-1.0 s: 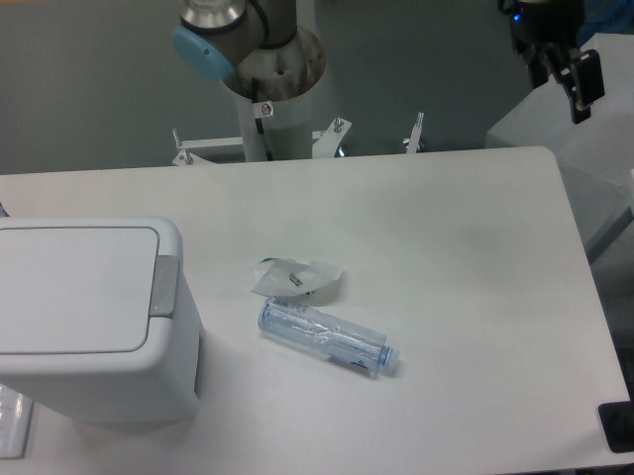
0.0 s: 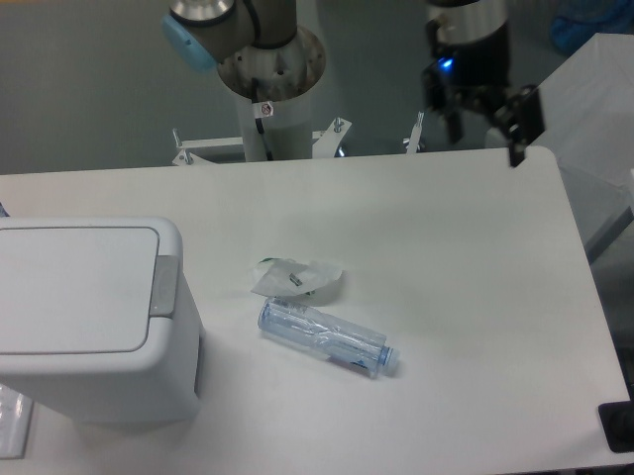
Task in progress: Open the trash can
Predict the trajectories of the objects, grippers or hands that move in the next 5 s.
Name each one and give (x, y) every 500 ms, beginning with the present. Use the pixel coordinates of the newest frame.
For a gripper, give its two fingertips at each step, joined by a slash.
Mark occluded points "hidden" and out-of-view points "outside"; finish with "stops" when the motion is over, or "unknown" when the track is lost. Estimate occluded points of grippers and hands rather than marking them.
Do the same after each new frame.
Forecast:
white trash can lid: (75, 289) (75, 289) (75, 289) (75, 289) (75, 289) (75, 289) (75, 289) (75, 289) (75, 289) (75, 289) (3, 269)
gripper: (513, 164)/(456, 143) (414, 229)/(339, 227) (327, 255)/(242, 261) (283, 268)/(201, 268) (282, 277)/(204, 281) (273, 286)/(197, 290) (267, 286)/(191, 291) (255, 293)/(179, 297) (251, 294)/(176, 298) stops

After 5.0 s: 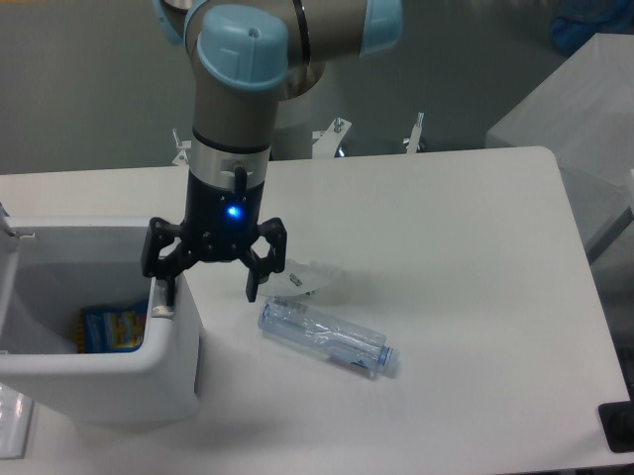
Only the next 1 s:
gripper: (249, 297)/(174, 301) (276, 295)/(190, 292) (404, 269)/(322, 275)

